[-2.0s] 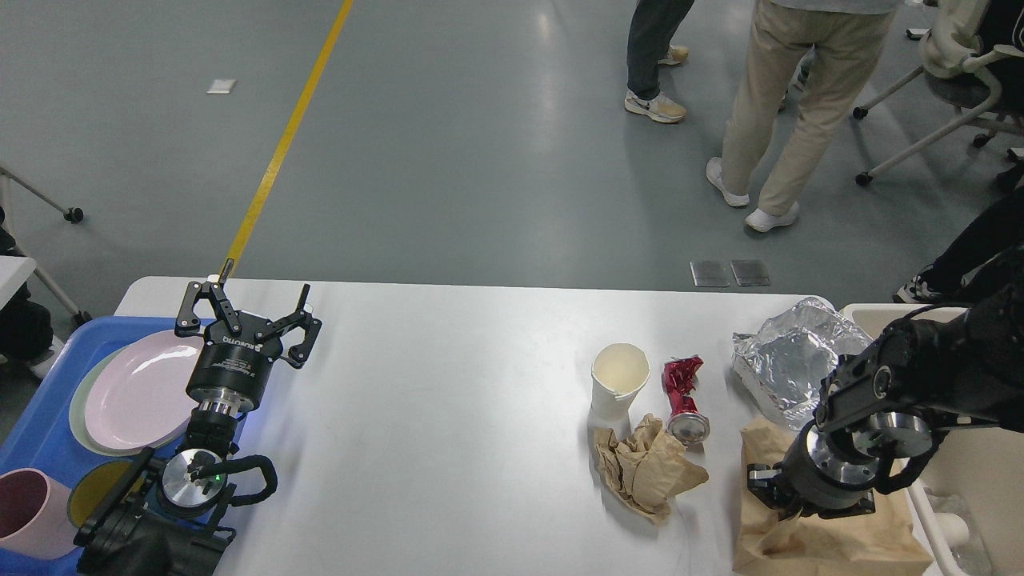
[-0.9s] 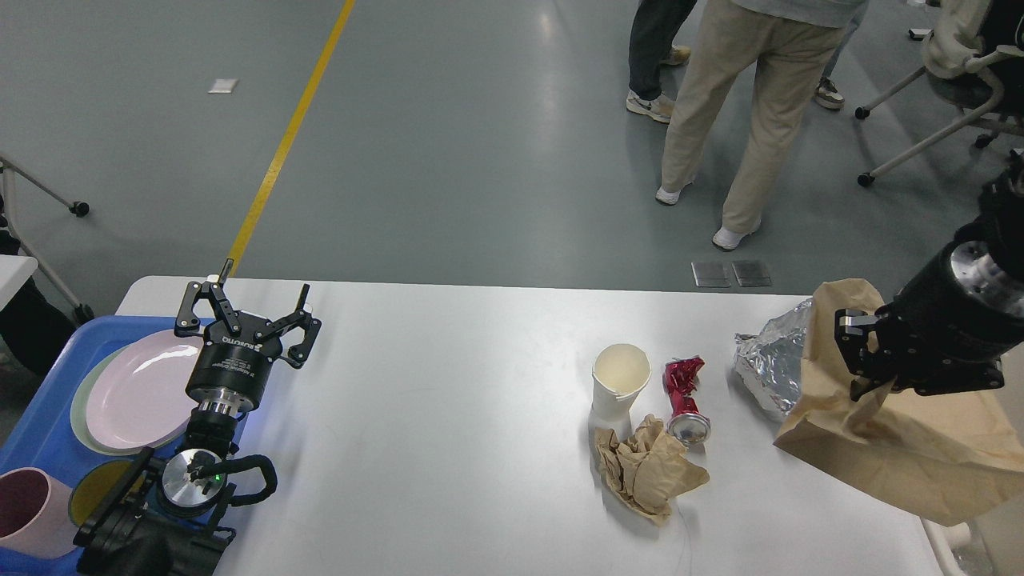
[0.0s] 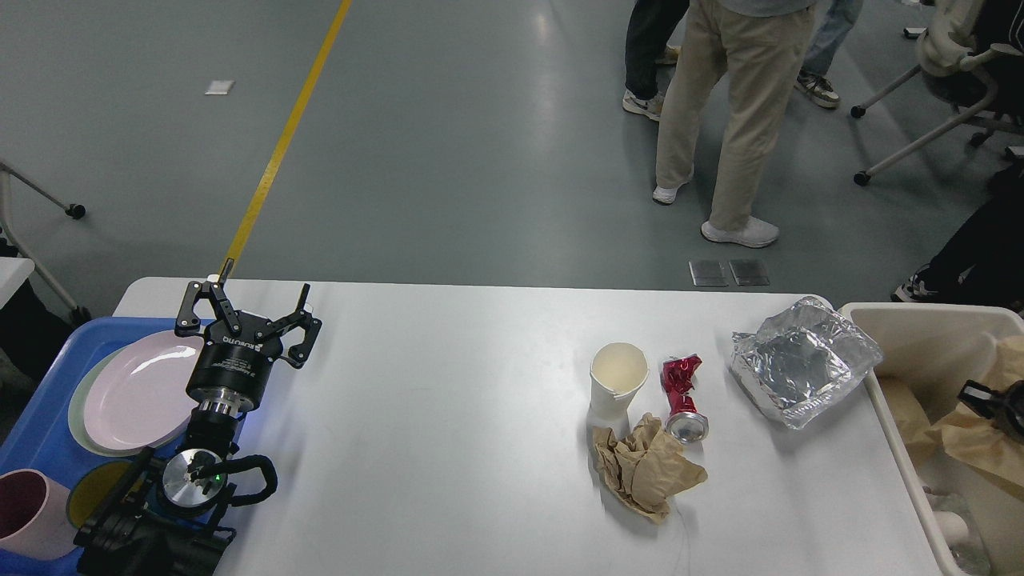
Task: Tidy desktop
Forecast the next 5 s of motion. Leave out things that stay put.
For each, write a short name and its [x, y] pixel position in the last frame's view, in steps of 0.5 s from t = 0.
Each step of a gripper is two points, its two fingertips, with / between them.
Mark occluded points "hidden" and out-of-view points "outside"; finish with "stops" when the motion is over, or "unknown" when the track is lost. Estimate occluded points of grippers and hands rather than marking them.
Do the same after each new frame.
flat brown paper bag: [987, 432] [982, 473] [975, 484] [968, 494] stops
robot's right gripper: [1001, 422]/[1001, 422] [993, 484]/[993, 484] [966, 458]/outside [968, 435]/outside [972, 378]/outside [814, 332]/[910, 342] [753, 319]/[847, 334] [768, 342]/[855, 362] [816, 359]/[882, 398] [837, 379]/[892, 421] [804, 381]/[848, 423]

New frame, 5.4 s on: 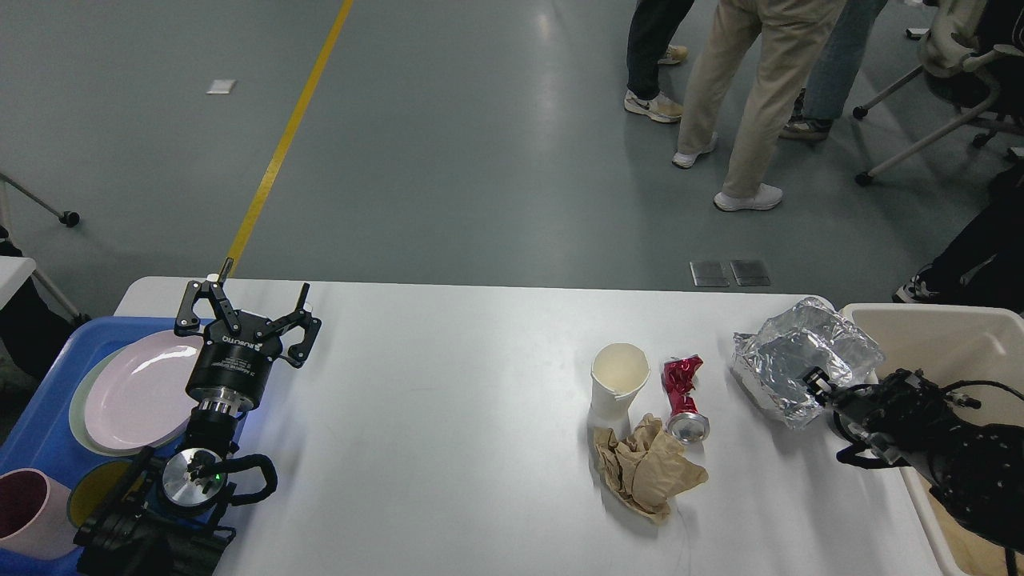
aluminium foil tray: [805, 362] [816, 370] [823, 375] [861, 356] [913, 355] [980, 349] [1011, 375] [992, 441] [978, 490] [976, 506] [976, 509]
robot's right gripper: [819, 396]/[846, 421] [839, 416]/[839, 416] [842, 414]/[842, 414] [893, 391]/[893, 391] [959, 393]/[959, 393] outside outside outside [1018, 490]/outside outside [942, 362]/[1022, 398]

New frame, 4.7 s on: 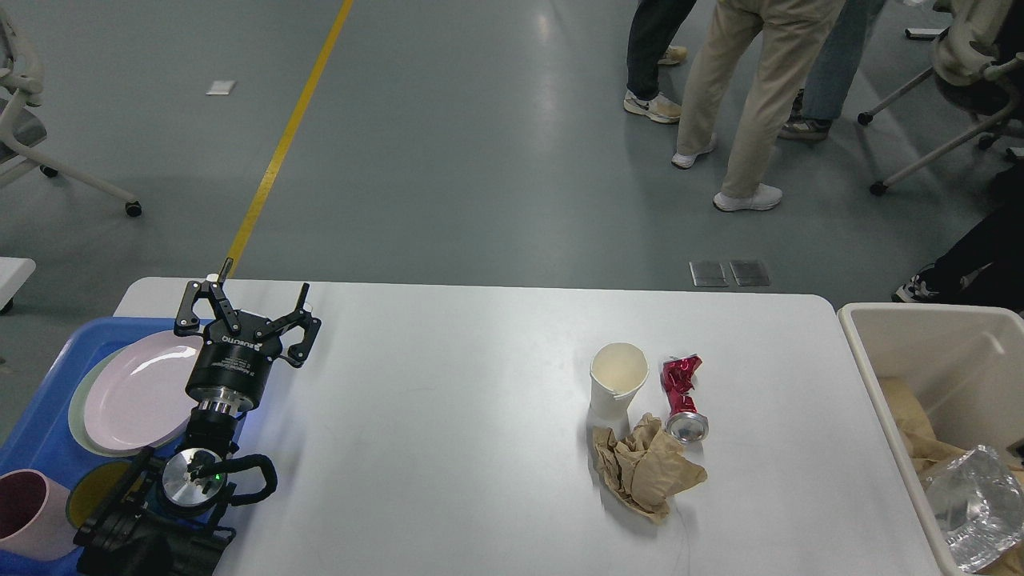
crumpled brown paper: [648, 467] [648, 467] [648, 467] [648, 467] [648, 467] [648, 468] [648, 479] [650, 498] [669, 489] [726, 447] [842, 393]
robot's right gripper: outside [867, 335]/[953, 360] [763, 347]/[865, 350] [754, 337]/[854, 341] [661, 431]/[734, 443] [621, 443]/[685, 460] [607, 459]/[661, 474] [633, 490]/[633, 490] [641, 481]/[641, 481] [725, 429]/[725, 429] [783, 372]/[783, 372]

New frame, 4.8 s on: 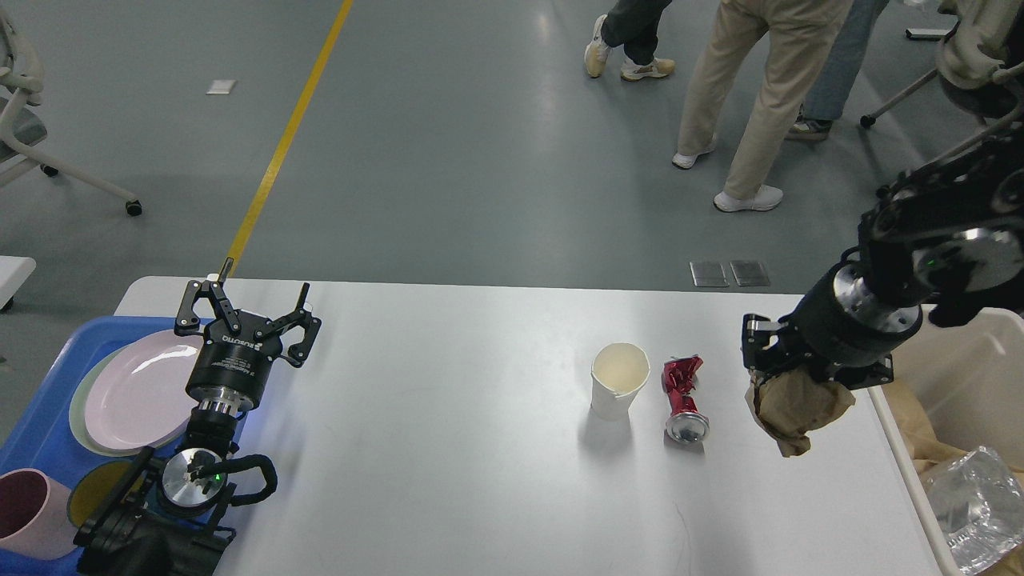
crumpled brown paper: [798, 405] [922, 370] hidden [1005, 496] [1001, 498] [983, 525] [979, 549] [981, 562] stops
robot's right gripper: [775, 374]/[775, 374] [874, 356]/[874, 356] outside [1012, 489]/[1012, 489] [986, 477]/outside [985, 471]/outside [1008, 434]/outside [903, 330]/[987, 358] [778, 303]/[877, 313] [745, 327]/[844, 330] [632, 325]/[706, 331]

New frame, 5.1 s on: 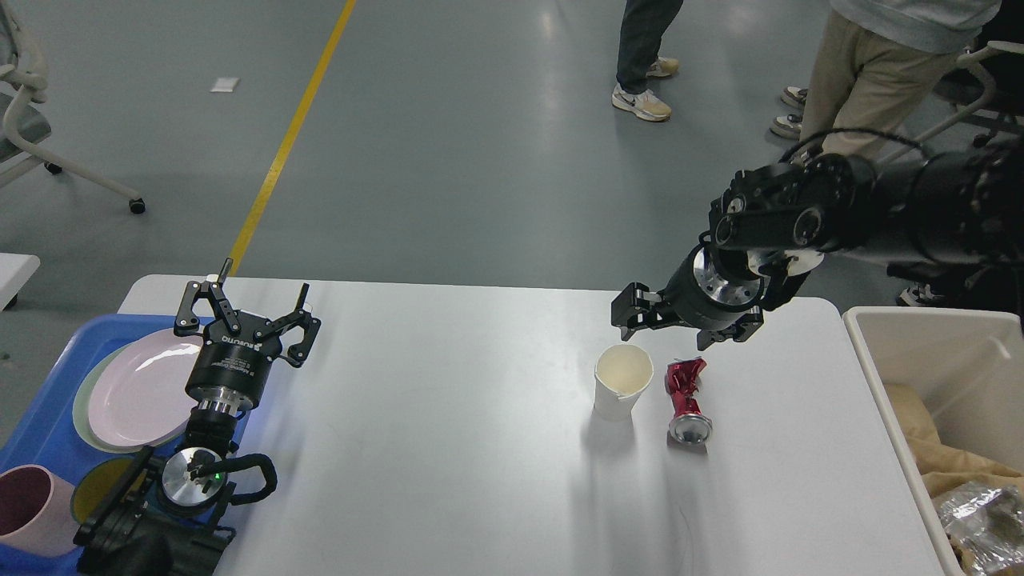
white paper cup: [618, 381] [618, 381] [618, 381] [626, 385] [645, 375] [721, 354] [802, 340] [924, 395] [1008, 447] [997, 514] [988, 537]
robot's right gripper: [626, 335]/[696, 342] [617, 378]/[680, 385] [632, 382]/[650, 385] [648, 388]/[648, 388] [645, 375]/[645, 375] [722, 341]/[722, 341] [844, 337]/[844, 337] [1011, 374]/[1011, 374] outside outside [1004, 500]/outside

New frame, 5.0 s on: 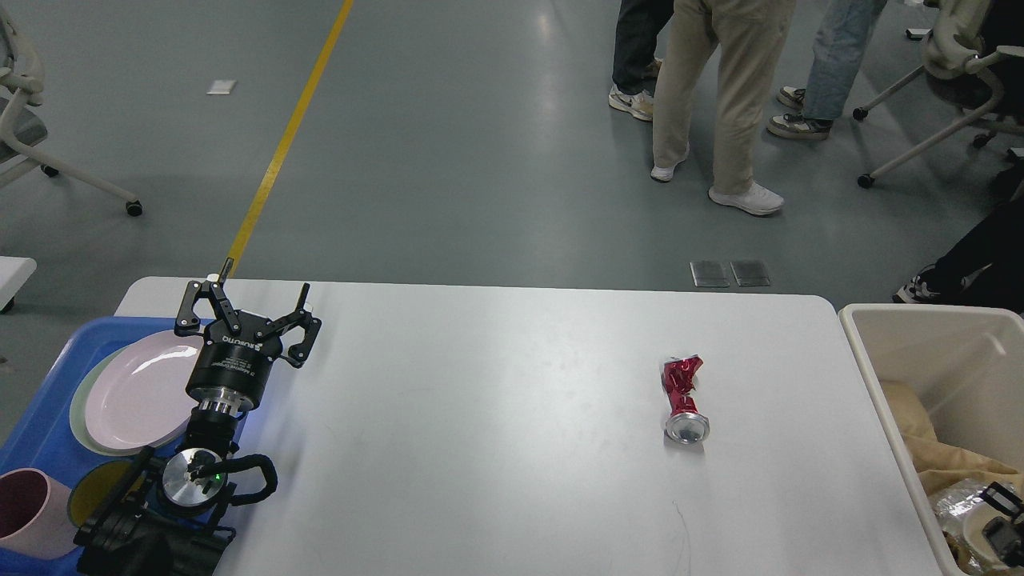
robot's right gripper: [1005, 500]/outside [1006, 477]/outside [945, 379]/outside [792, 308]/[884, 322] [729, 305]/[820, 312] [697, 336]/[770, 346] [655, 379]/[714, 391] [658, 396]/[714, 406] [665, 402]/[709, 410] [682, 409]/[682, 409] [685, 409]/[685, 409]

